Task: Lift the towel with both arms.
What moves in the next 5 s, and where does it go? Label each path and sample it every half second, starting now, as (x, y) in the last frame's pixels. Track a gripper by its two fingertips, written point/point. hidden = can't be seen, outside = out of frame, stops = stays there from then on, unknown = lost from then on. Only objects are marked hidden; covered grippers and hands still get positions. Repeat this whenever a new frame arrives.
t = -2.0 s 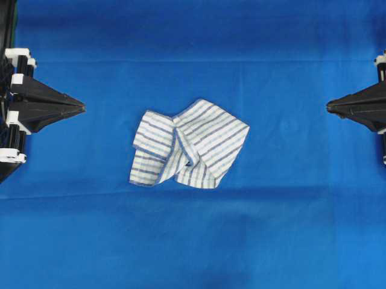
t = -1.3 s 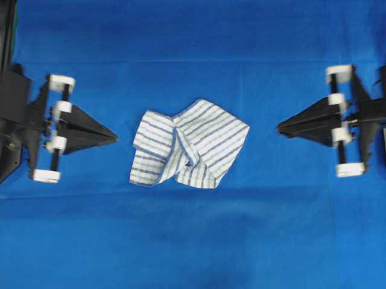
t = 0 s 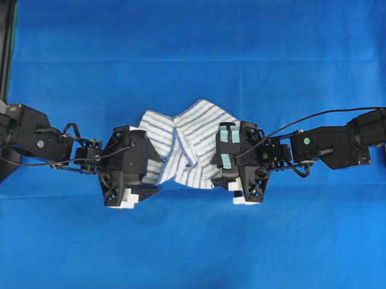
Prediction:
white towel with blue stripes: (189, 145) (187, 146) (186, 143) (192, 114) (195, 106) (197, 123) (199, 128) stops
robot's left gripper: (163, 160)/(158, 197) (159, 170)/(158, 173) (165, 154)/(165, 158) (157, 117)/(157, 121) (143, 90)/(143, 96) (145, 69)/(143, 118) (146, 69)/(142, 130) (166, 121)/(162, 169) (173, 141)/(170, 180) (175, 147)/(173, 184) (169, 161)/(168, 165)
robot's right gripper: (215, 189)/(214, 156) (217, 179)/(216, 168) (217, 163)/(217, 150) (241, 123)/(241, 106) (266, 95)/(266, 74) (256, 104)/(255, 72) (255, 117)/(256, 60) (241, 159)/(241, 115) (229, 186)/(227, 148) (222, 193)/(221, 158) (220, 173)/(220, 161)

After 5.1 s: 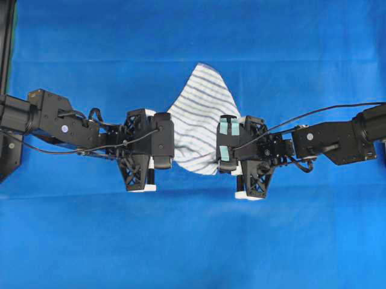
white towel with blue stripes: (199, 126) (191, 125) (188, 105) (185, 86) (193, 100) (206, 129) (206, 129) (206, 129) (206, 129) (204, 129) (201, 127)
robot's left gripper: (167, 161)/(167, 165) (167, 142)/(167, 146) (162, 92)/(162, 98) (158, 77)/(158, 84) (161, 53)/(160, 108) (156, 66)/(155, 123) (168, 115)/(165, 161) (181, 132)/(179, 172) (183, 142)/(181, 178) (181, 158)/(181, 162) (177, 145)/(177, 150)
robot's right gripper: (219, 173)/(220, 161) (217, 152)/(218, 138) (228, 92)/(230, 73) (246, 74)/(248, 52) (245, 92)/(250, 38) (245, 106)/(251, 48) (239, 152)/(243, 107) (230, 181)/(232, 144) (230, 185)/(232, 150) (231, 172)/(231, 160) (226, 160)/(227, 147)

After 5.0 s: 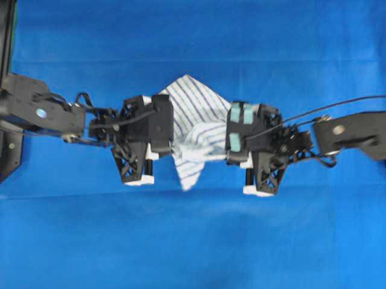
white towel with blue stripes: (202, 128) (200, 116) (203, 101) (201, 102) (204, 136) (205, 144) (205, 144) (205, 144) (205, 143) (206, 142) (206, 133)
robot's left gripper: (177, 147)/(177, 151) (172, 110)/(172, 116) (157, 62)/(157, 69) (157, 60)/(157, 68) (142, 29)/(139, 100) (163, 83)/(159, 139) (178, 130)/(173, 176) (182, 147)/(177, 186) (179, 153)/(175, 185) (171, 165)/(170, 168) (173, 146)/(173, 149)
robot's right gripper: (226, 163)/(227, 150) (234, 119)/(236, 102) (243, 81)/(245, 59) (247, 80)/(249, 57) (244, 99)/(252, 31) (237, 125)/(244, 68) (232, 168)/(236, 126) (225, 182)/(226, 145) (223, 179)/(225, 145) (223, 163)/(224, 151) (221, 147)/(222, 134)

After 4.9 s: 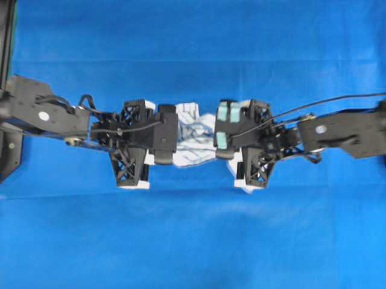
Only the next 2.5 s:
white towel with blue stripes: (206, 138) (204, 119) (201, 100) (201, 89) (210, 107) (219, 126)
robot's left gripper: (172, 154)/(171, 157) (174, 128)/(174, 132) (166, 95)/(166, 101) (162, 85)/(161, 91) (166, 53)/(159, 120) (160, 62)/(153, 124)
robot's right gripper: (221, 156)/(222, 144) (227, 117)/(229, 100) (233, 80)/(236, 58) (235, 76)/(238, 53) (232, 97)/(241, 31) (232, 105)/(241, 43)

